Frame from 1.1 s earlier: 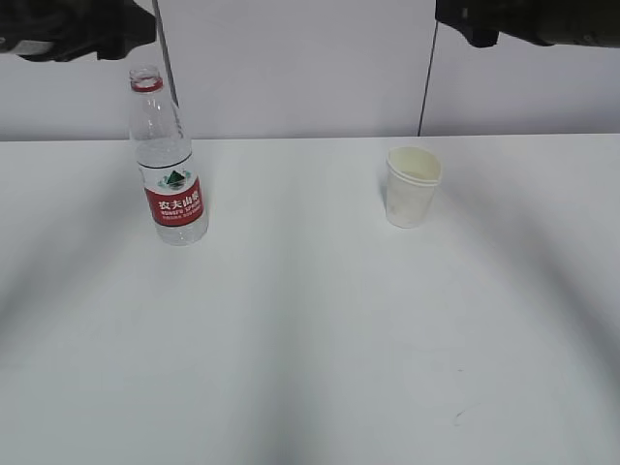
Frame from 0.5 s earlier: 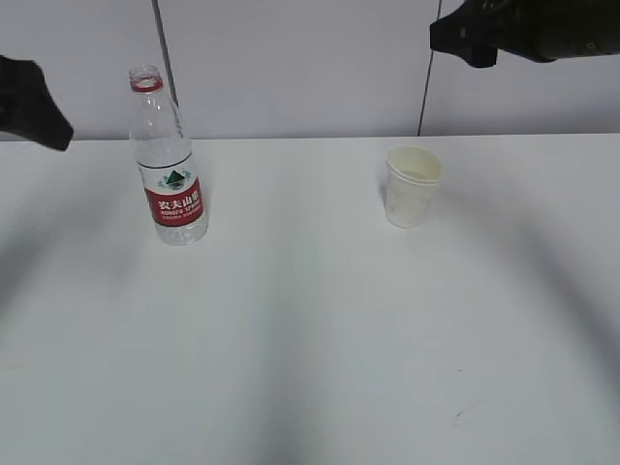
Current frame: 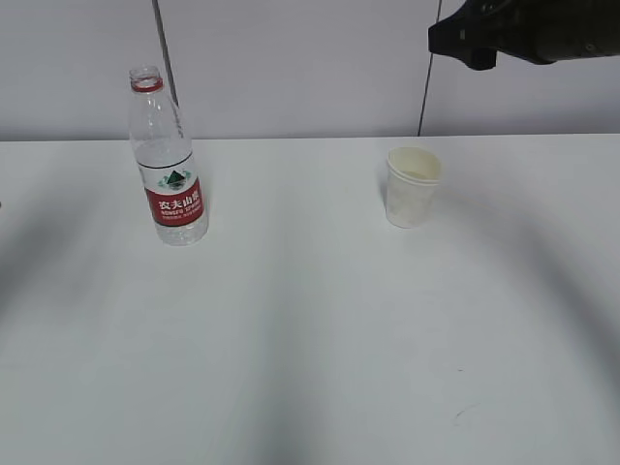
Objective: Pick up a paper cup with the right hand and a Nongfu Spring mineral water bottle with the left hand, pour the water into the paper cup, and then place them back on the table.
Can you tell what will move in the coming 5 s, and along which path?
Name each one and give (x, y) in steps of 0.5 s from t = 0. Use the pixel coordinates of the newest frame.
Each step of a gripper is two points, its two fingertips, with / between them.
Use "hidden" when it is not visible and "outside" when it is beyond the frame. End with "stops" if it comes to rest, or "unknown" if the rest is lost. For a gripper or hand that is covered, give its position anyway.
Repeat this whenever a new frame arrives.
robot's right gripper: (432, 47)/(478, 40) (432, 47)/(478, 40) (432, 45)/(479, 38) (432, 44)/(479, 38) (433, 39)/(480, 33) (463, 43)/(513, 35) (514, 86)/(570, 75) (563, 137)/outside (576, 120)/outside outside outside

